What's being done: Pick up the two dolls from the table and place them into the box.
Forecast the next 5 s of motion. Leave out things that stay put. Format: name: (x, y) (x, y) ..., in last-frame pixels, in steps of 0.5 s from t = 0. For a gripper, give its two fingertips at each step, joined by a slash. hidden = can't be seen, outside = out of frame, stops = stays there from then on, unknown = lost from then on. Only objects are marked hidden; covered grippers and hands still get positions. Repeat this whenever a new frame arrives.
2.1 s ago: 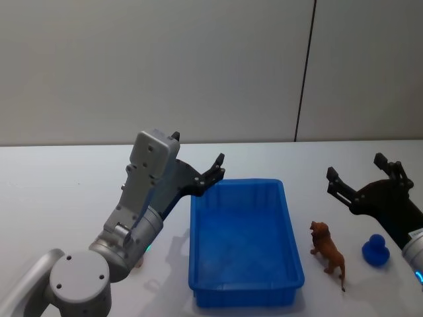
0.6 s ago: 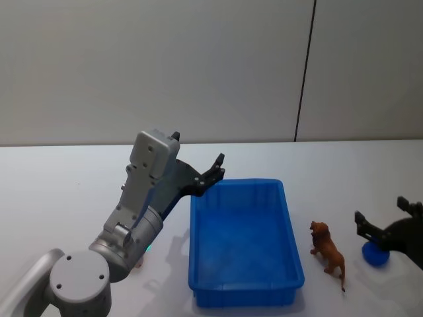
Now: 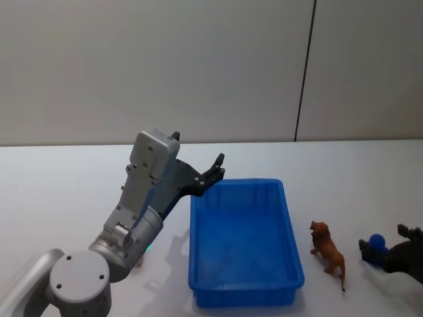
blue round toy: (375, 251) (375, 251) (371, 238) (361, 222) (324, 201) (275, 210) (258, 226) (240, 242) stops
right gripper: (362, 242)/(401, 227) (358, 253)/(391, 240) (356, 240)/(384, 232) (348, 225)/(372, 220) (312, 207)/(335, 201) (268, 217)/(291, 206) (261, 226)/(288, 206) (254, 235)/(286, 205) (294, 244)/(329, 219) (309, 257)/(343, 235) (316, 262)/(346, 244)

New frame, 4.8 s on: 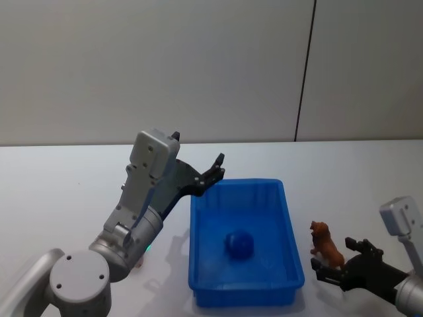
blue round toy: (239, 245) (239, 245) (239, 245) (239, 245) (239, 245) (227, 233) (221, 224) (223, 238) (225, 245) (227, 243) (228, 243)
brown toy lion: (327, 249) (327, 249) (324, 240) (313, 204) (283, 187) (262, 255) (264, 259) stops
left gripper: (176, 133)/(222, 155) (176, 133)/(222, 155) (176, 133)/(222, 155) (176, 133)/(222, 155) (176, 133)/(222, 155) (176, 133)/(222, 155) (176, 134)/(222, 155) (173, 135)/(219, 157) (159, 146)/(205, 166) (133, 173)/(179, 190) (112, 203)/(159, 217)
right gripper: (313, 262)/(348, 241) (320, 262)/(343, 248) (323, 251)/(337, 242) (311, 216)/(325, 207) (283, 201)/(296, 188) (254, 209)/(276, 188) (265, 216)/(296, 186) (293, 220)/(326, 193) (313, 224)/(346, 198) (316, 226)/(350, 199) (318, 226)/(351, 199)

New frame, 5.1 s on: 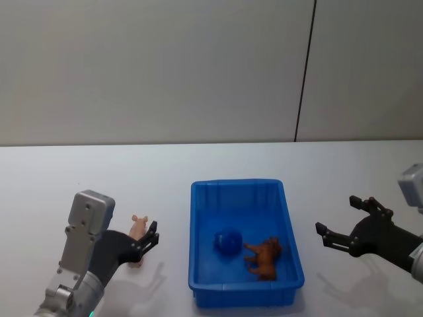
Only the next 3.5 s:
pink toy pig: (137, 241) (136, 240) (135, 240) (138, 234) (151, 209) (184, 193) (246, 211) (242, 213)
left gripper: (108, 209)/(155, 223) (114, 220)/(151, 231) (120, 230)/(147, 239) (127, 234)/(146, 240) (140, 209)/(159, 216) (164, 185)/(185, 194) (195, 171)/(225, 189) (199, 163)/(239, 186)

